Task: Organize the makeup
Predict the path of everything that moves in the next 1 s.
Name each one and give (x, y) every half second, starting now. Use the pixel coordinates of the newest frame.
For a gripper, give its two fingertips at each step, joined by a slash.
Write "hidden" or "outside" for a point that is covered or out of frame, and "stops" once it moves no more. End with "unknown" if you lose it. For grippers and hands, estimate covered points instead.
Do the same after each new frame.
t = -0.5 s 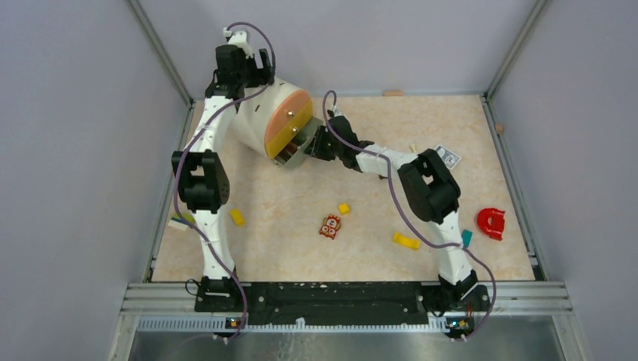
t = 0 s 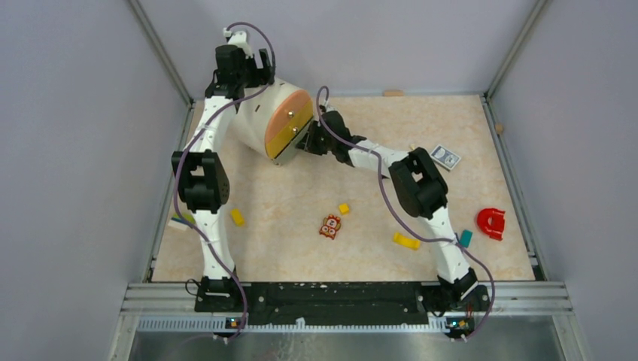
robot's right gripper: (298, 146)/(301, 147) (296, 145)/(302, 146) (334, 137)/(344, 140)

